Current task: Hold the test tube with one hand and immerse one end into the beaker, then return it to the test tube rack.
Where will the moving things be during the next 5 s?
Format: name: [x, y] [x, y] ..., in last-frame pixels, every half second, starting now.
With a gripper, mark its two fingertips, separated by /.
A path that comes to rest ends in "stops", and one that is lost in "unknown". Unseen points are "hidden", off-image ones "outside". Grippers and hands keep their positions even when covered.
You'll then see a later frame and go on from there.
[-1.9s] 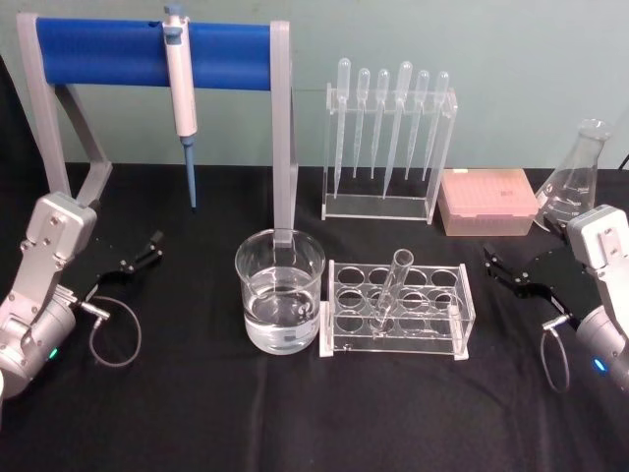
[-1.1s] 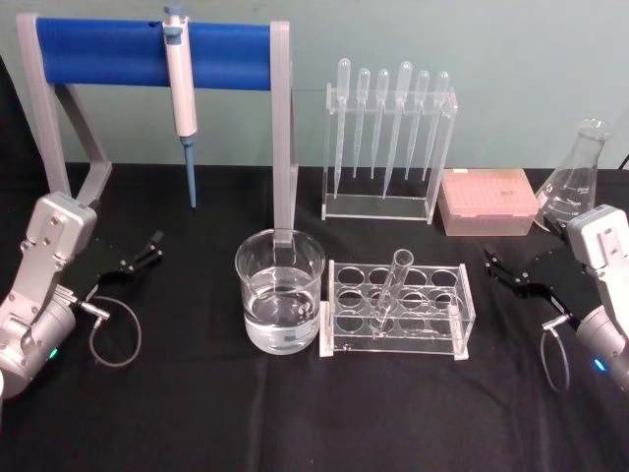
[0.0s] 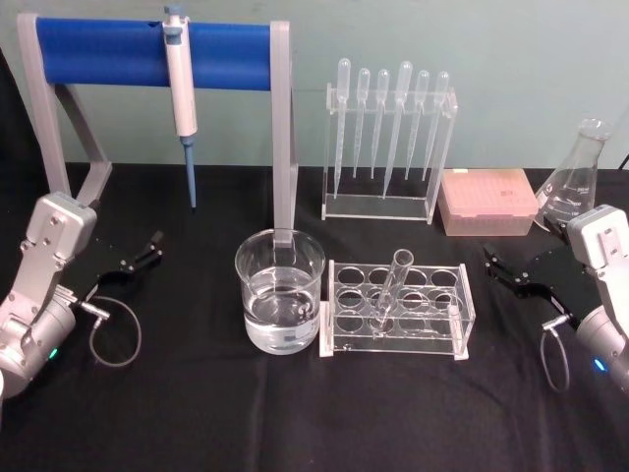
glass test tube: [391, 292] [391, 292] [391, 292] [391, 292] [391, 292] [391, 292] [391, 292] [391, 293] [390, 292] [402, 254] [412, 223]
robot's right gripper: [489, 253]/[545, 224] [489, 250]/[545, 220] [483, 244]/[539, 204] [451, 333]/[485, 274] [413, 327]/[441, 264] [377, 314]/[404, 254] [381, 308]/[403, 259] [389, 293]/[398, 273] [392, 290]/[399, 276] [405, 247]/[412, 233] [417, 206]/[424, 193]

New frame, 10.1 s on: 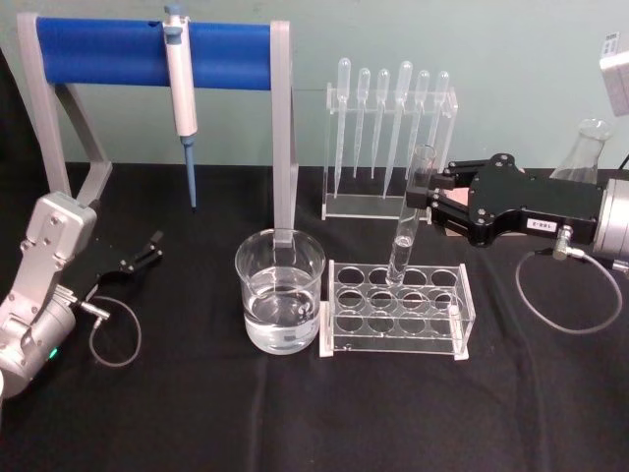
glass test tube: [410, 215] [363, 201] [316, 186] [290, 190] [292, 219] [290, 241] [287, 258] stops
robot's right gripper: [412, 200]/[419, 186] [370, 172]/[375, 158] [306, 142]/[311, 126] [287, 175]/[291, 160] [290, 208]/[295, 194] [286, 237]/[290, 223] [284, 252]/[289, 238] stops

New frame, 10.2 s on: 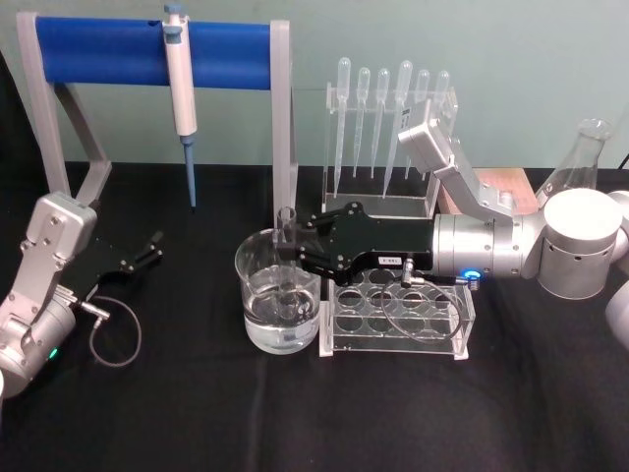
glass test tube: [287, 262] [287, 262] [286, 256] [285, 224] [307, 182] [367, 210] [391, 230] [393, 240] [392, 249] [391, 259] [391, 268]
robot's right gripper: [285, 253]/[289, 240] [285, 253]/[289, 240] [284, 251]/[288, 237] [281, 209]/[285, 194] [307, 164]/[311, 148] [373, 192]/[379, 175] [393, 220]/[399, 204] [392, 226]/[398, 211] [390, 235]/[396, 220] [391, 249]/[398, 235] [392, 262]/[399, 248]

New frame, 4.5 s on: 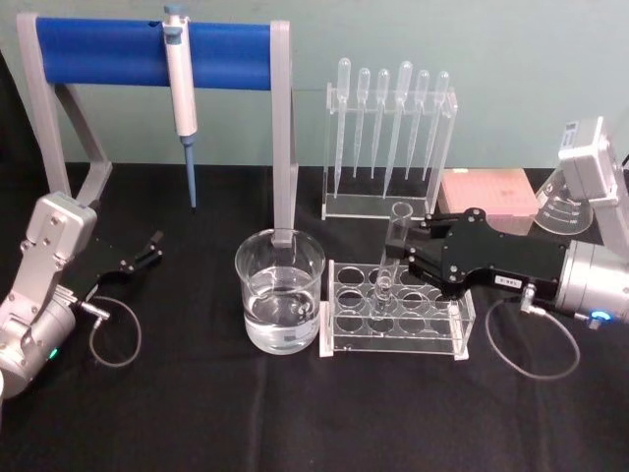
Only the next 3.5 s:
glass test tube: [391, 259] [391, 268] [391, 278] [395, 288] stops
robot's right gripper: [391, 249]/[398, 235] [392, 262]/[399, 248] [391, 267]/[398, 253] [385, 275]/[399, 243] [372, 248]/[402, 187] [418, 175]/[474, 136] [432, 200]/[494, 177] [427, 211]/[488, 187]

